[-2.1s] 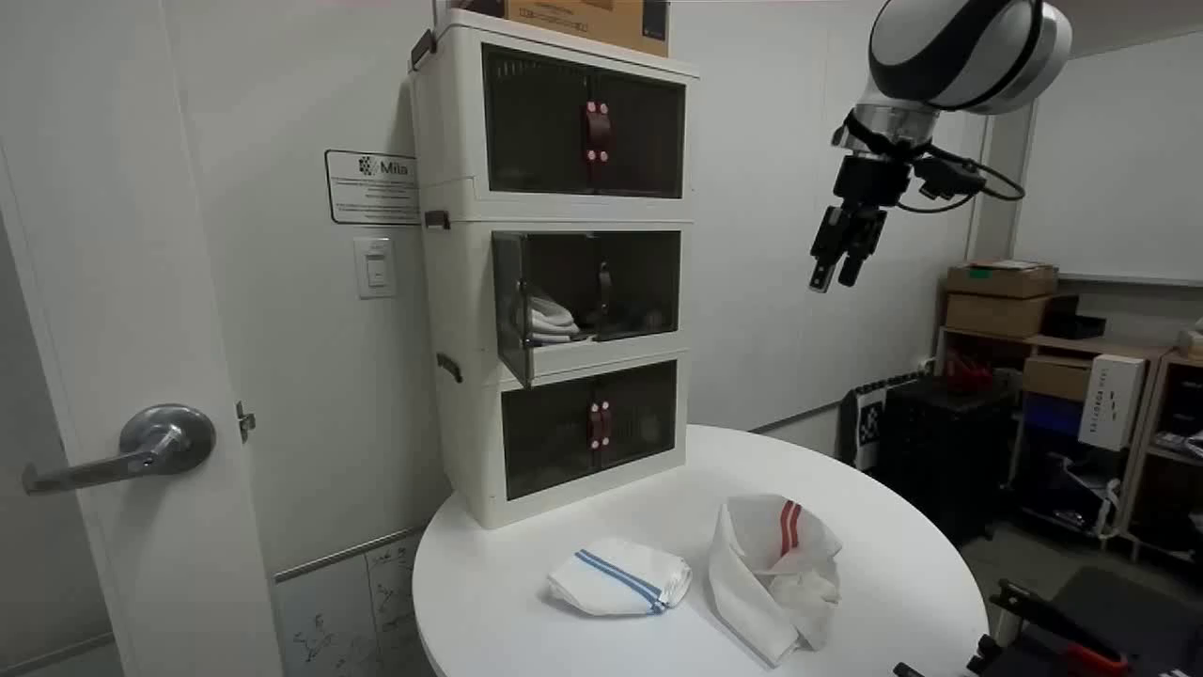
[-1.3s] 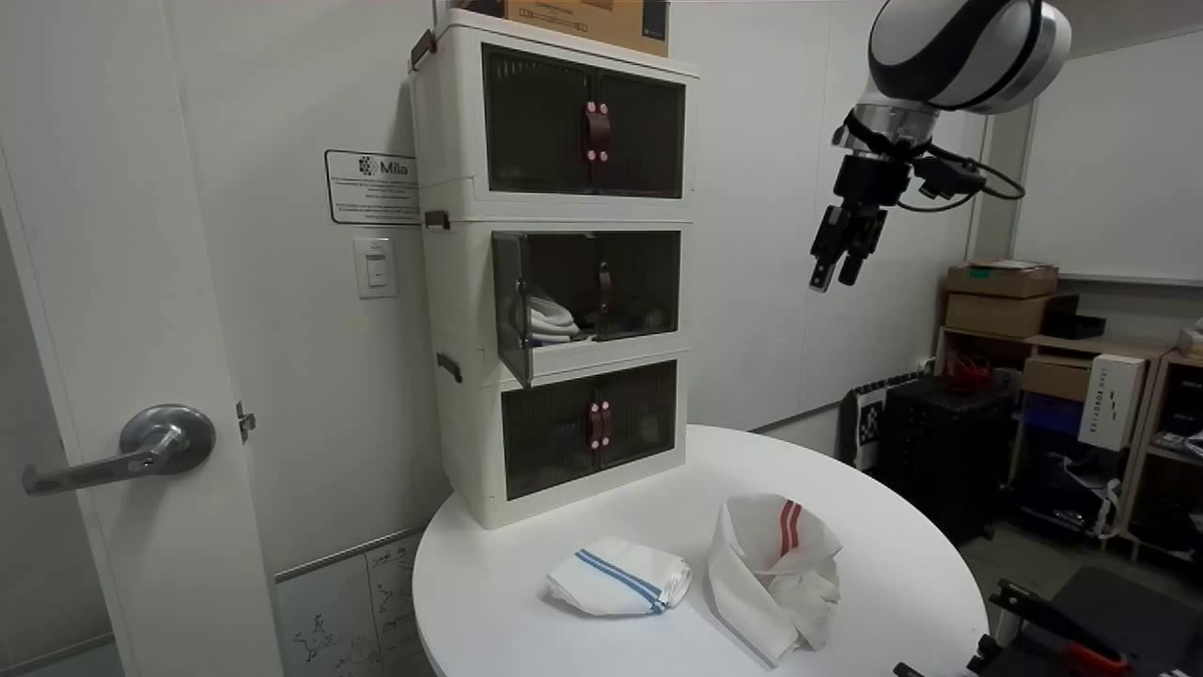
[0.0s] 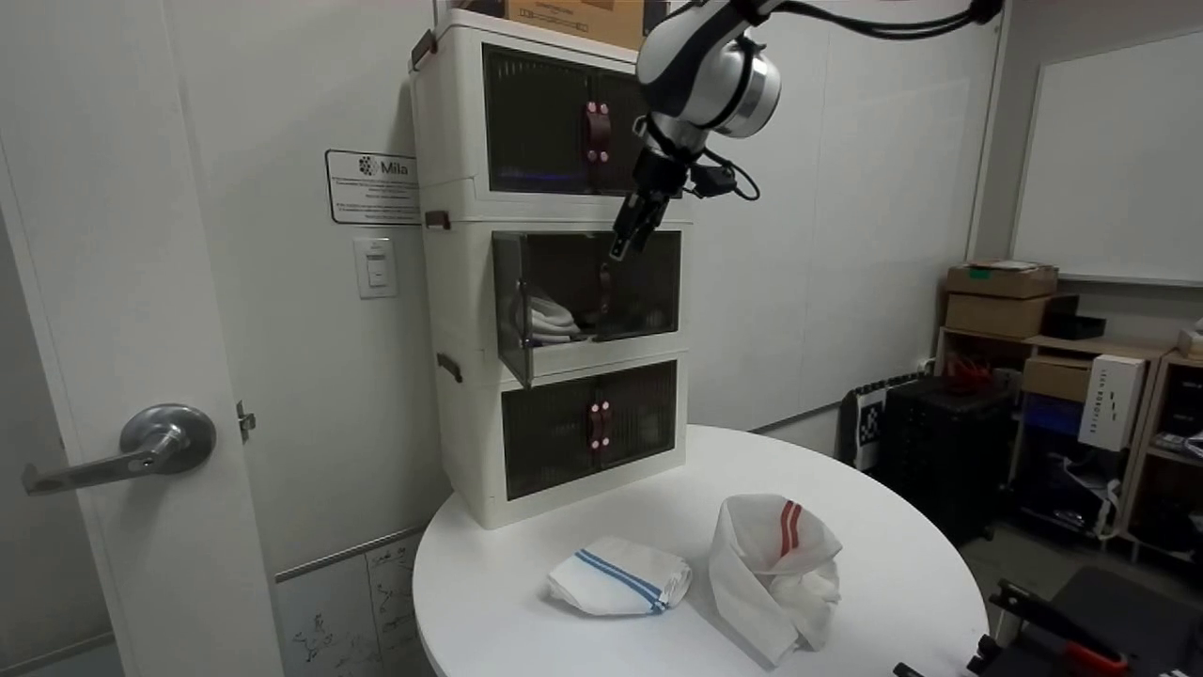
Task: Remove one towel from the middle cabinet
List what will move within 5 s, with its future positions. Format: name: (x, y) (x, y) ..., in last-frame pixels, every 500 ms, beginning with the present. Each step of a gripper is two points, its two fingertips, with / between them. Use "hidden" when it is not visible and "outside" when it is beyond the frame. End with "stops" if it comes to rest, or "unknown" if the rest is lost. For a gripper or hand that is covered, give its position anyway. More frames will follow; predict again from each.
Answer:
gripper: (638, 250)/(618, 259) (596, 263)/(575, 275) (600, 262)/(577, 273) (601, 257)/(569, 266) (608, 259)/(578, 266) (608, 260)/(578, 268) (588, 290)/(558, 304) (560, 290)/(533, 317) (567, 283)/(537, 310) (577, 275)/(543, 294) (566, 288)/(528, 300)

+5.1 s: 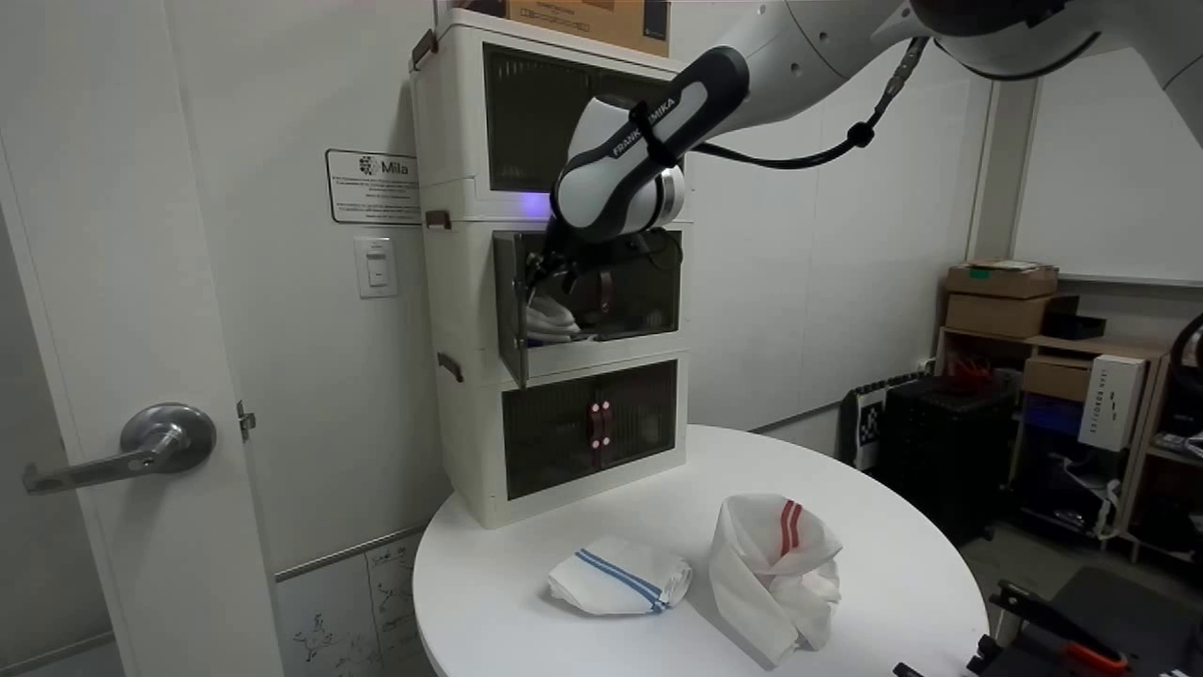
folded white towel with blue stripes: (545, 312) (545, 312) (545, 312) (545, 312) (545, 312) (545, 311) (548, 309) (558, 303) (571, 305) (586, 307) (599, 339)
gripper: (564, 291)/(526, 303) (565, 299)/(528, 311) (558, 299)/(522, 312) (546, 297)/(511, 310) (533, 303)/(518, 309) (526, 304)/(521, 306) (527, 305)/(525, 306) (559, 287)/(557, 288) (571, 247)/(568, 248) (584, 244)/(581, 245) (605, 276)/(602, 277)

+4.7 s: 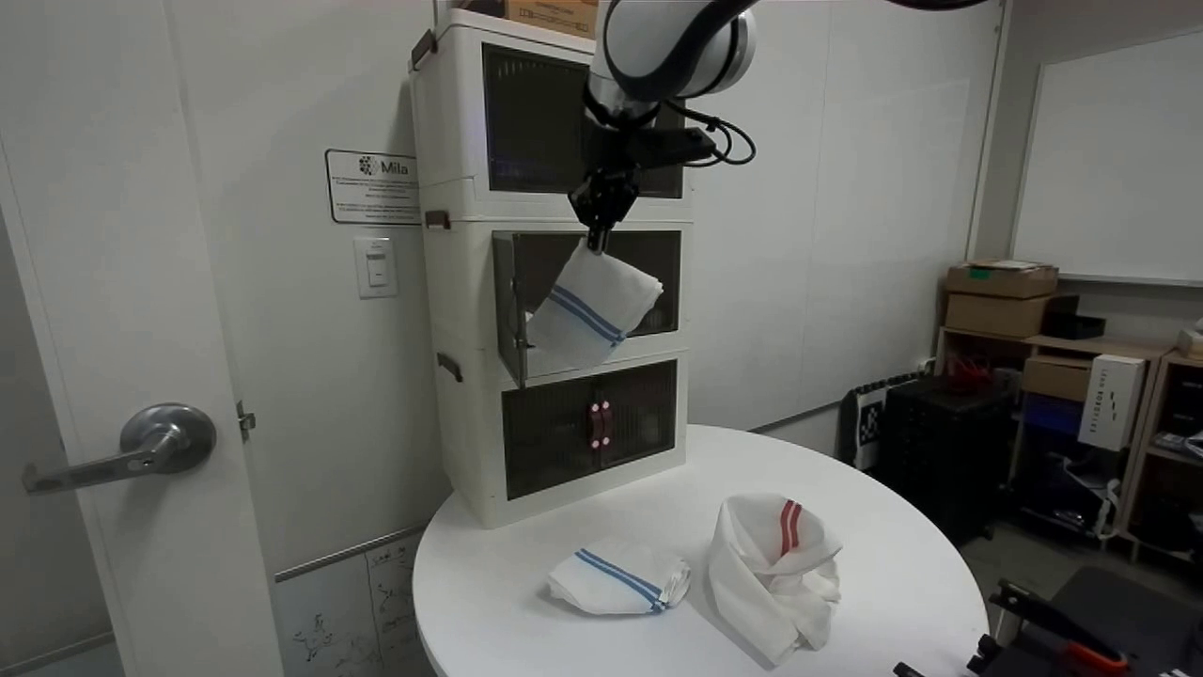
folded white towel with blue stripes: (592, 308) (605, 365) (618, 417) (631, 469) (648, 516) (655, 544) (651, 559) (644, 569) (647, 592) stops
gripper: (598, 250)/(595, 251) (610, 304)/(607, 305) (613, 347)/(610, 348) (622, 391)/(620, 392) (650, 448)/(648, 449) (649, 469)/(647, 471) (644, 488)/(642, 490) (629, 486)/(625, 489) (613, 438)/(594, 451) (604, 356)/(571, 369) (643, 311)/(607, 324)

